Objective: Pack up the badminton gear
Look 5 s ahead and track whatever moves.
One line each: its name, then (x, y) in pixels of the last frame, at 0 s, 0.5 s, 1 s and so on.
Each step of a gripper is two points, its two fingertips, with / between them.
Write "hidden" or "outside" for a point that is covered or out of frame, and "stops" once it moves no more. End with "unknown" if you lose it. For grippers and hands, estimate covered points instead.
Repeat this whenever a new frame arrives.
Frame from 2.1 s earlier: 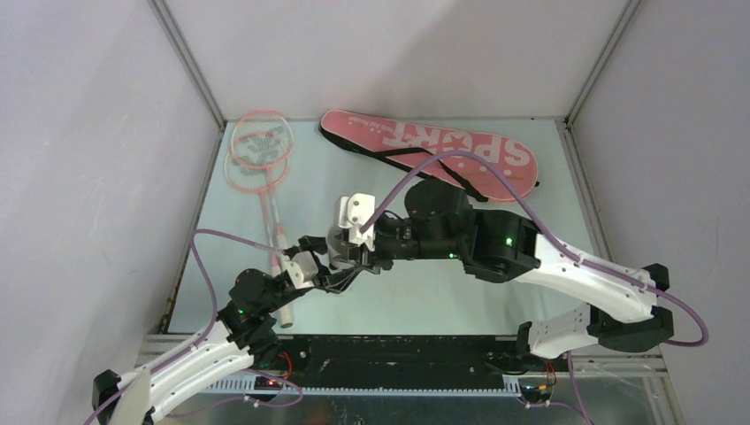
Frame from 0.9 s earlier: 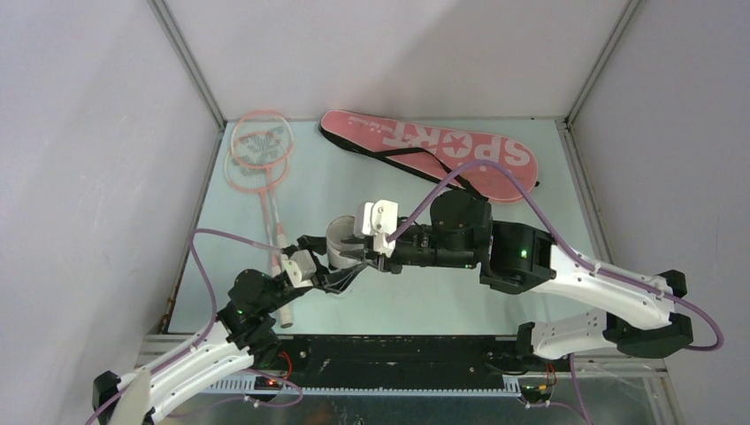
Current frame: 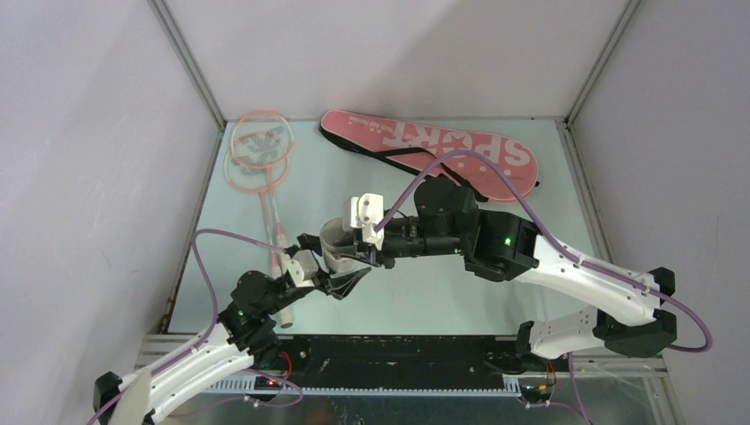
robot's right gripper: (334, 253)/(334, 245) (337, 270)/(335, 237) (339, 268)/(337, 233) (338, 249)/(338, 233) (335, 240)/(335, 240) (338, 226)/(338, 226) (336, 235)/(336, 235) (329, 239)/(329, 239) (330, 248)/(329, 229) (331, 262)/(327, 226) (326, 262)/(320, 225)

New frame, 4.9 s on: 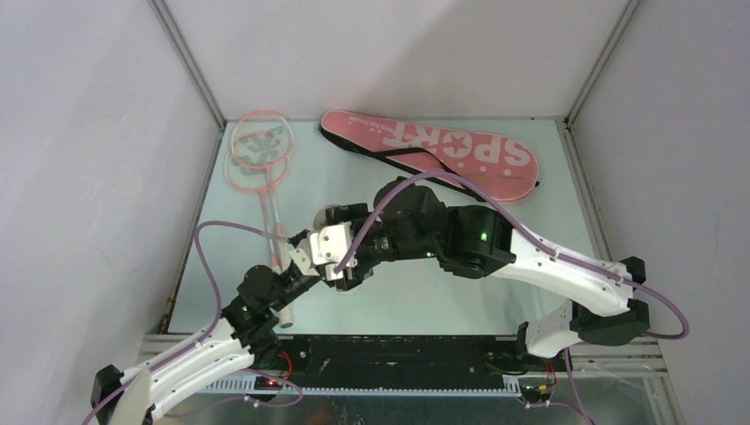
robot's right gripper: (328, 263)/(322, 225) (326, 259)/(321, 222) (323, 265)/(317, 223) (328, 261)/(324, 221) (321, 262)/(322, 221) (318, 231)/(336, 186) (312, 220)/(331, 185) (313, 221)/(332, 187) (306, 220)/(323, 190) (310, 226)/(324, 194) (312, 211)/(335, 175)

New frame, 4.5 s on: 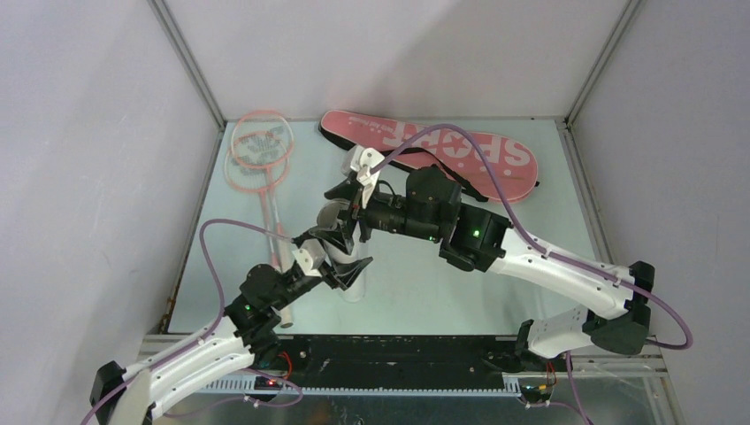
robot's right gripper: (310, 227)/(325, 194) (314, 209)/(337, 174) (347, 199)/(364, 176) (348, 211)/(355, 203) (342, 221)/(356, 200) (340, 221)/(359, 192) (341, 211)/(363, 178) (336, 215)/(357, 182) (342, 219)/(361, 185) (349, 208)/(369, 176) (348, 203)/(372, 167)

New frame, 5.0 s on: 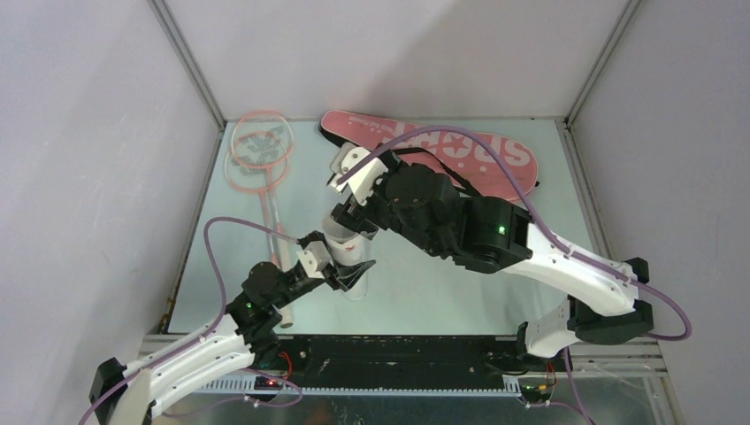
robot's right gripper: (348, 203)/(373, 166) (345, 214)/(368, 174) (342, 226)/(361, 186) (346, 211)/(371, 171) (348, 211)/(366, 181) (338, 222)/(349, 203) (334, 228)/(341, 215) (328, 239)/(339, 216) (329, 240)/(344, 206) (335, 232)/(350, 198) (338, 223)/(345, 207)

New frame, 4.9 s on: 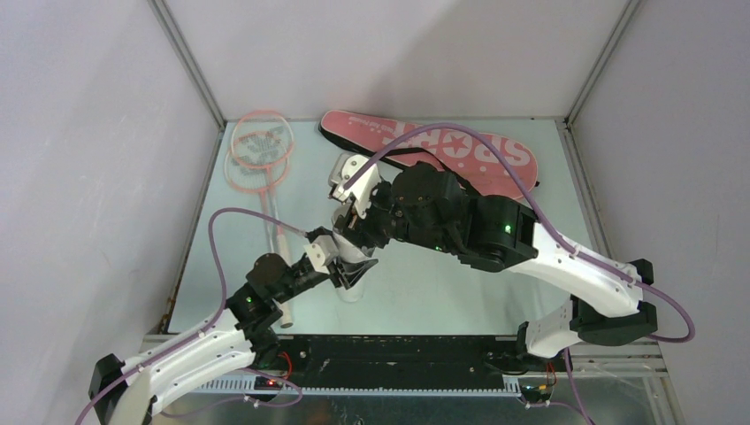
robot's right gripper: (337, 226)/(351, 198) (336, 222)/(336, 221) (335, 231)/(335, 230) (335, 225)/(336, 224) (331, 234)/(338, 211) (327, 239)/(341, 198) (361, 202)/(383, 170) (343, 220)/(355, 197) (341, 222)/(347, 210) (339, 224)/(344, 214) (337, 227)/(343, 215)

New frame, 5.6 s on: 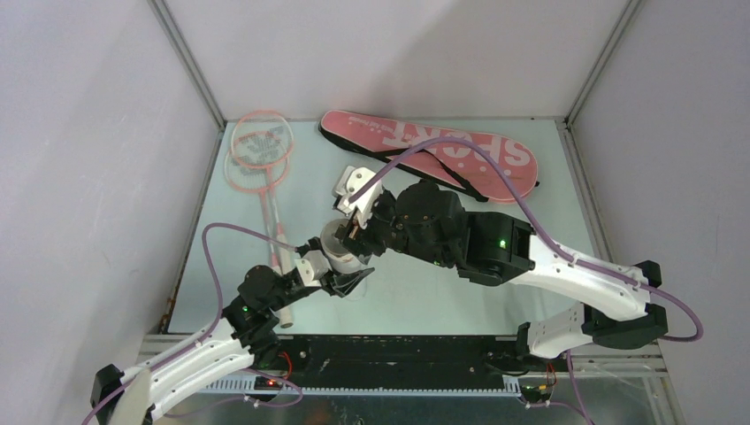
robot's right gripper: (334, 232)/(349, 202) (337, 220)/(349, 198) (341, 218)/(345, 210) (342, 217)/(342, 216) (337, 228)/(342, 212) (337, 226)/(351, 196) (352, 218)/(375, 181) (343, 227)/(363, 190) (336, 220)/(356, 184) (337, 221)/(356, 188) (336, 226)/(352, 193)

